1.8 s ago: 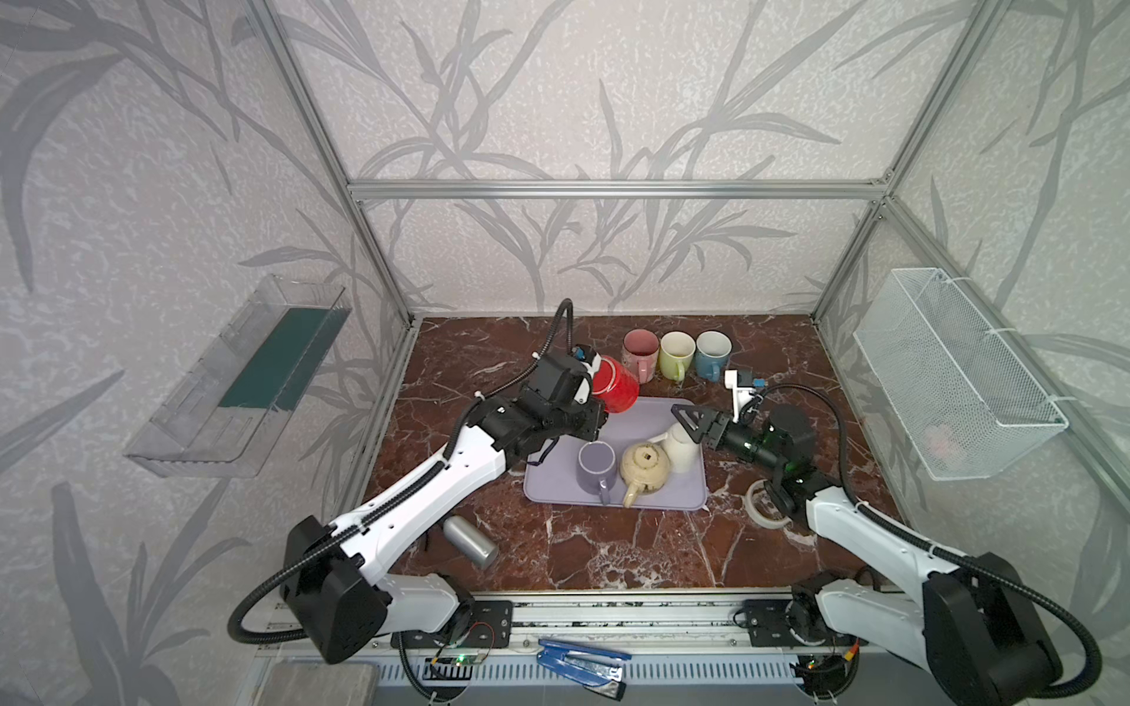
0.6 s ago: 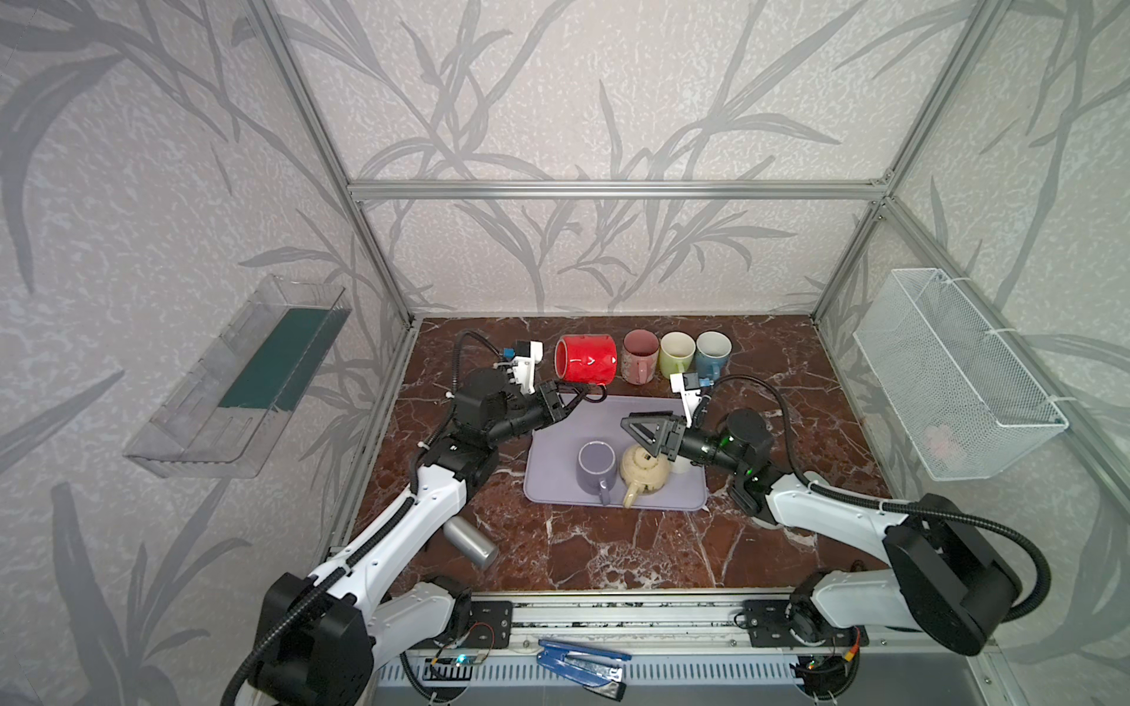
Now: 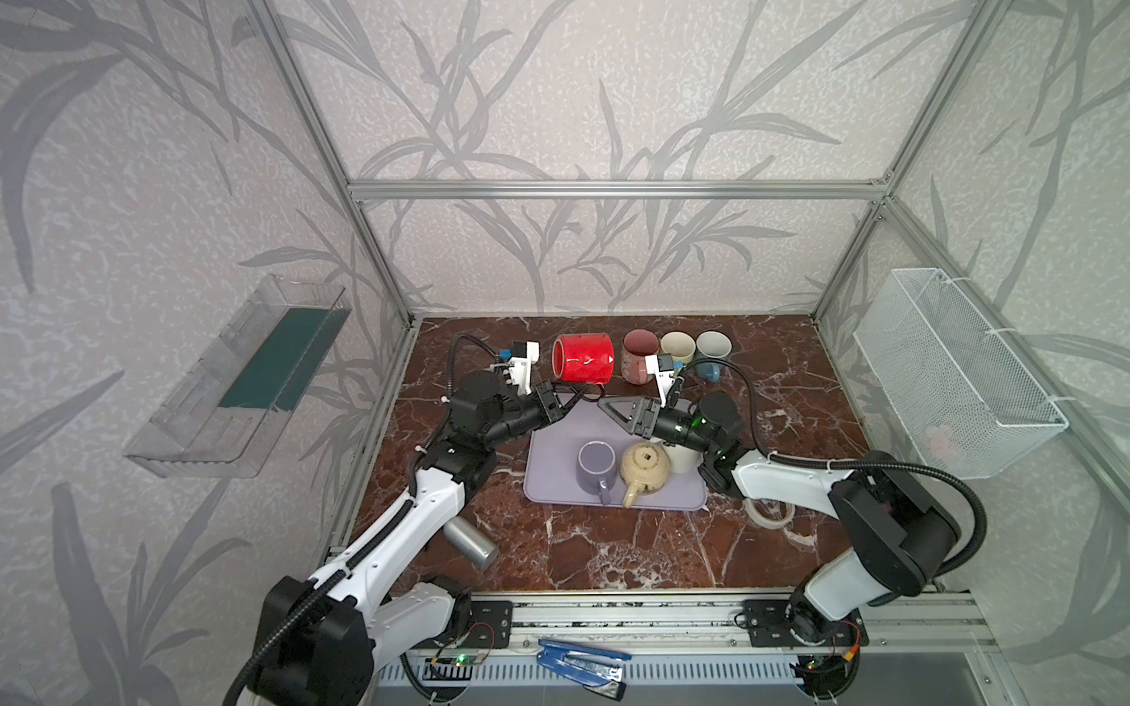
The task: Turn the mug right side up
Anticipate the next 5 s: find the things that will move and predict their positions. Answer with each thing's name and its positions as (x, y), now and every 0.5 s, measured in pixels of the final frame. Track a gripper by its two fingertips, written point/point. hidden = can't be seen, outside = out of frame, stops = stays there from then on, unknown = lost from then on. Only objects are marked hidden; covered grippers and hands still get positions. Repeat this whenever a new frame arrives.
robot's left gripper: (583, 386)/(585, 385) (582, 384)/(584, 383) (580, 381)/(582, 381) (579, 383)/(580, 382) (572, 388)/(580, 383) (551, 401)/(573, 394) (521, 418)/(555, 416) (506, 434)/(543, 433) stops
robot's right gripper: (599, 401)/(602, 400) (590, 383)/(591, 384) (586, 378)/(586, 379) (587, 380)/(587, 380) (591, 384)/(591, 385) (594, 396)/(595, 397) (598, 390)/(603, 391) (591, 382)/(597, 381) (591, 369)/(597, 368) (598, 377)/(604, 375) (604, 376)/(610, 375)

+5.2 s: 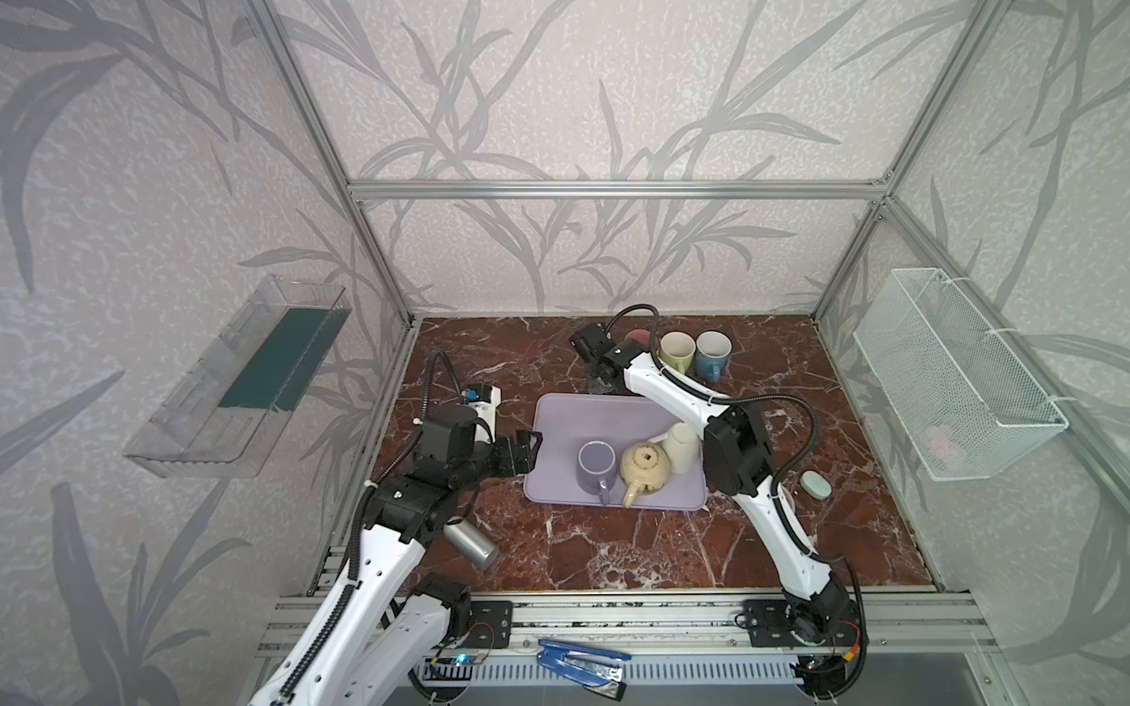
robot's left gripper: (503, 438)/(541, 437) (504, 438)/(542, 438) (512, 446)/(549, 447) (532, 454)/(569, 462) (558, 478)/(585, 486) (573, 495)/(602, 501) (581, 490)/(614, 494) (573, 480)/(602, 481) (571, 464)/(605, 465) (508, 433)/(553, 431) (486, 444)/(530, 440)
robot's right gripper: (605, 377)/(611, 376) (605, 379)/(611, 378) (602, 380)/(621, 376) (618, 377)/(648, 372) (655, 396)/(684, 394) (677, 407)/(705, 411) (679, 406)/(707, 410) (678, 408)/(706, 412) (656, 419)/(685, 416) (608, 459)/(634, 448) (583, 480)/(607, 469)

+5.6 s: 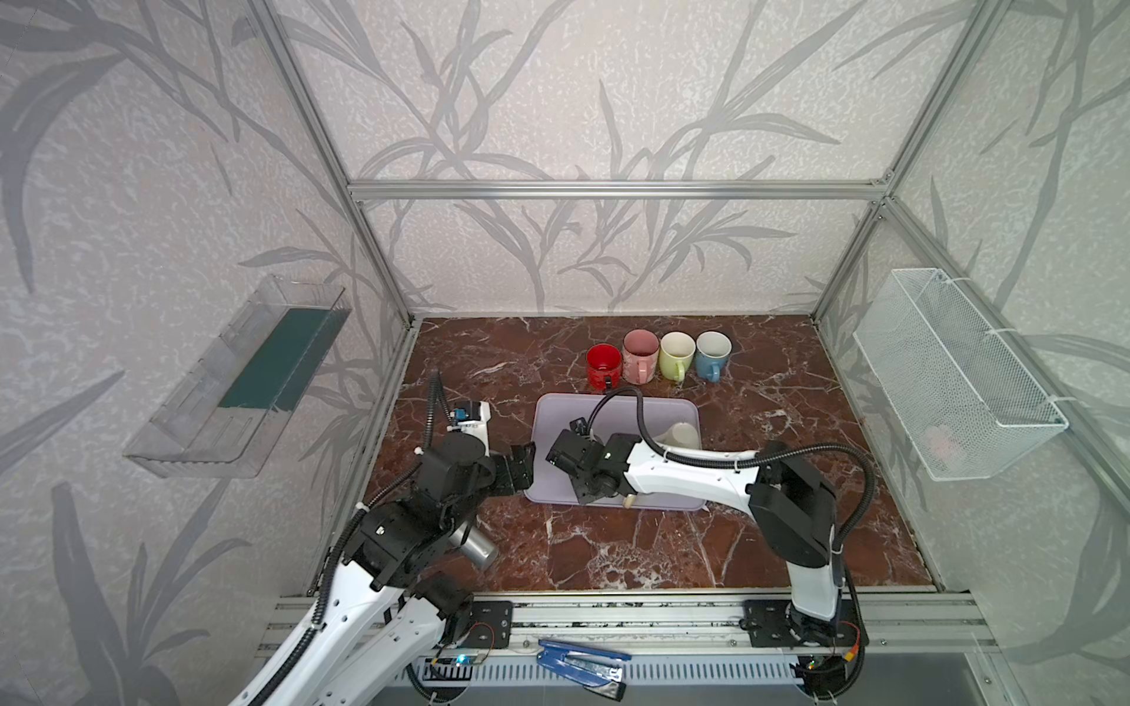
lavender mug: hidden hidden (591, 448) (605, 433) (624, 411) (632, 388) (627, 378) (624, 378) (620, 379) stops
robot's left gripper: (490, 448)/(533, 445) (490, 447)/(533, 443) (492, 450)/(534, 445) (511, 442)/(554, 440) (543, 429)/(576, 430) (566, 438)/(584, 439) (586, 423)/(599, 424) (606, 421)/(615, 422) (613, 414)/(619, 414) stops
robot's right gripper: (588, 481)/(602, 475) (593, 475)/(599, 473) (601, 469)/(607, 467) (615, 459)/(620, 457) (628, 438)/(632, 437) (634, 416)/(636, 417) (629, 406)/(630, 407) (625, 407)/(626, 407) (622, 410)/(622, 410) stops

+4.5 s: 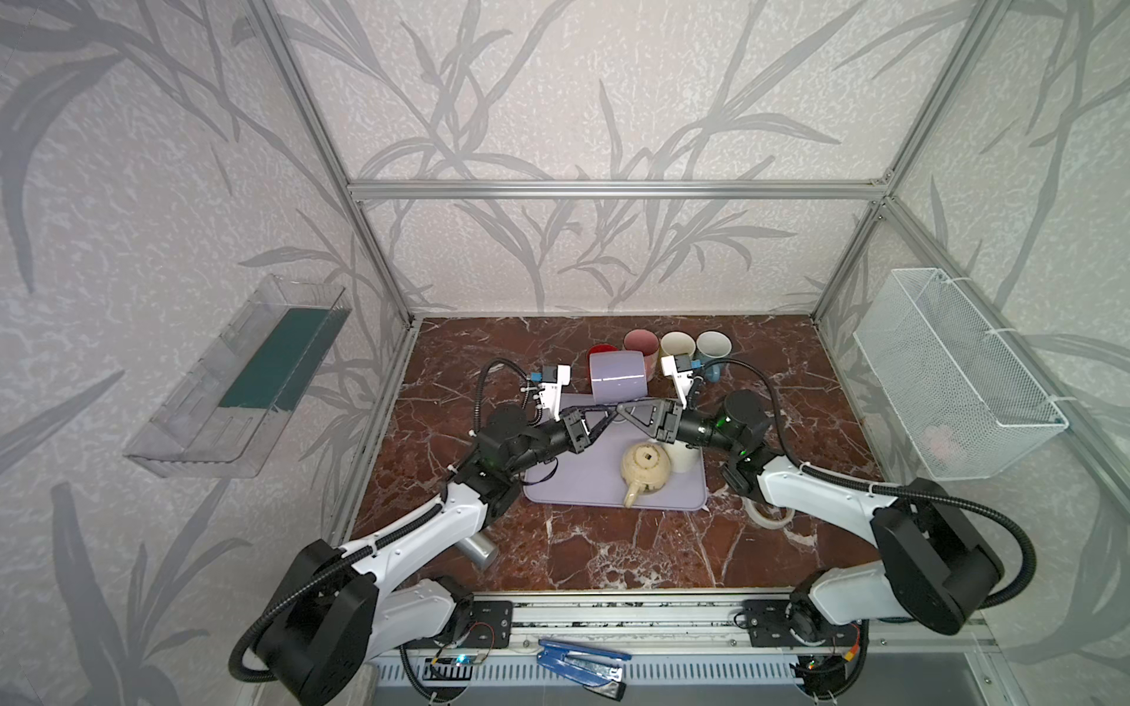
lavender mug: (618, 378) (614, 381) (614, 381) (612, 381) (612, 381) (611, 385) (576, 402) (557, 388) hidden hidden hidden
robot's left gripper: (616, 410)/(618, 410) (613, 414)/(614, 414) (610, 415)/(612, 415) (612, 413)/(614, 414) (617, 414)/(620, 415) (612, 415)/(614, 415) (578, 430)/(581, 429) (553, 417)/(557, 416) (551, 403)/(555, 403) (556, 382)/(560, 382) (556, 383)/(560, 383)
robot's right gripper: (616, 409)/(617, 408) (615, 410)/(615, 410) (620, 409)/(620, 409) (620, 409)/(620, 409) (617, 411)/(617, 411) (617, 413)/(617, 412) (624, 419)/(628, 417) (636, 432)/(650, 427) (643, 436)/(660, 433) stops

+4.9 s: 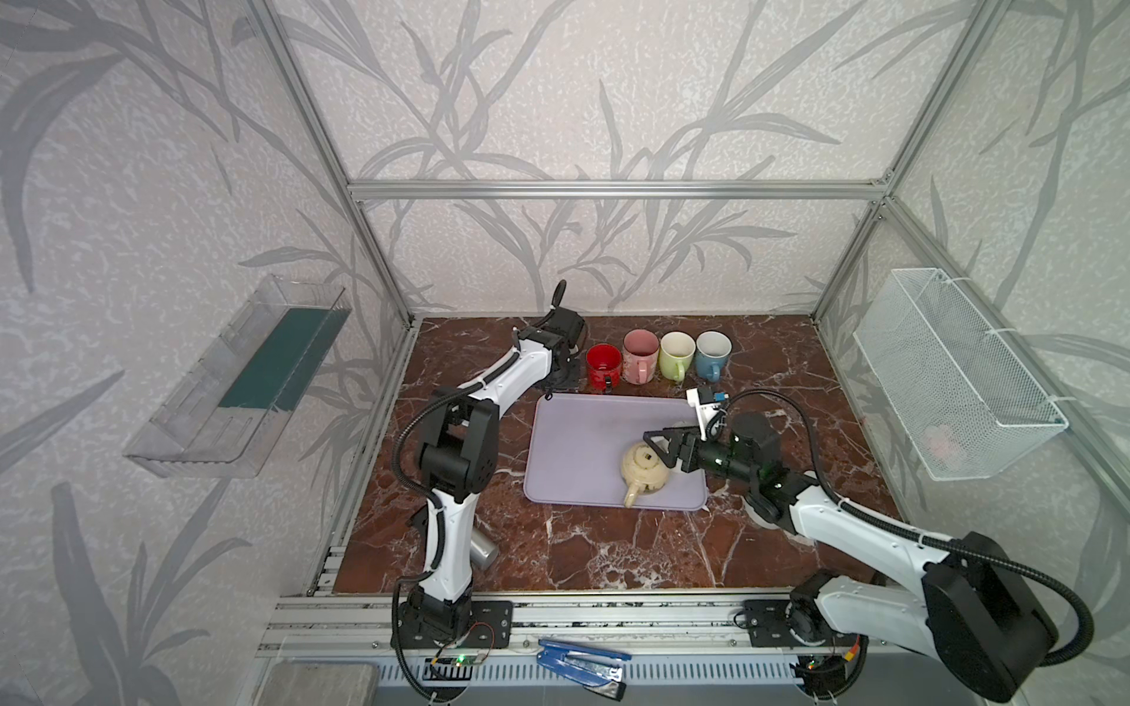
beige teapot: (644, 468) (644, 468) (644, 468) (644, 468) (644, 468) (644, 468) (644, 468) (630, 464) (615, 458) stops
robot's left gripper: (556, 382)/(560, 382) (559, 380)/(563, 381) (560, 382)/(564, 382) (558, 386)/(568, 387) (552, 382)/(568, 384) (538, 392)/(565, 393) (519, 406)/(560, 407) (507, 431)/(548, 432) (502, 436)/(543, 438) stops
robot's right gripper: (645, 435)/(662, 432) (645, 435)/(662, 432) (645, 436)/(662, 433) (645, 436)/(662, 433) (649, 440)/(669, 438) (660, 442)/(683, 438) (653, 463)/(678, 462) (632, 469)/(658, 469) (596, 455)/(624, 450) (587, 487)/(624, 473) (590, 486)/(627, 476)

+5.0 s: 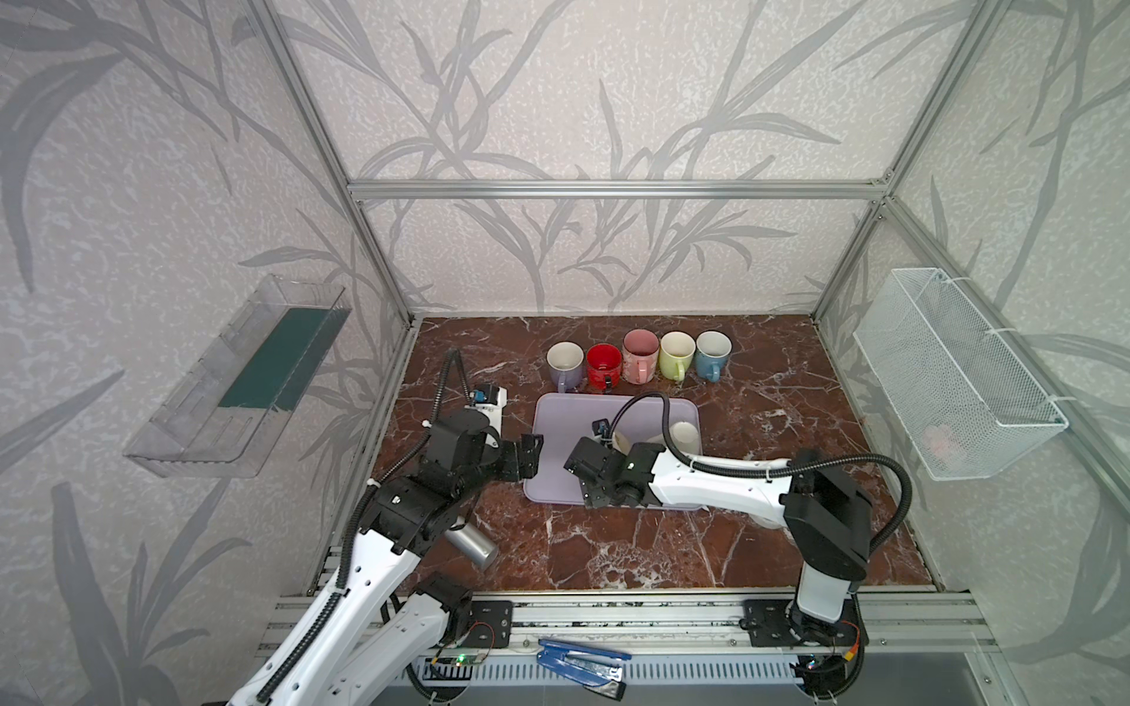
robot's left gripper: (500, 436)/(542, 439) (501, 436)/(542, 440) (502, 437)/(543, 440) (502, 437)/(543, 440) (503, 437)/(544, 441) (503, 437)/(544, 441) (503, 439)/(544, 442) (512, 443)/(550, 445) (515, 453)/(551, 452) stops
robot's right gripper: (590, 486)/(627, 476) (621, 483)/(641, 477) (619, 472)/(638, 465) (617, 471)/(631, 465) (623, 471)/(630, 467) (623, 470)/(630, 467) (625, 472)/(632, 468) (630, 465)/(636, 462) (622, 471)/(628, 468) (613, 484)/(619, 479) (608, 480)/(615, 475)

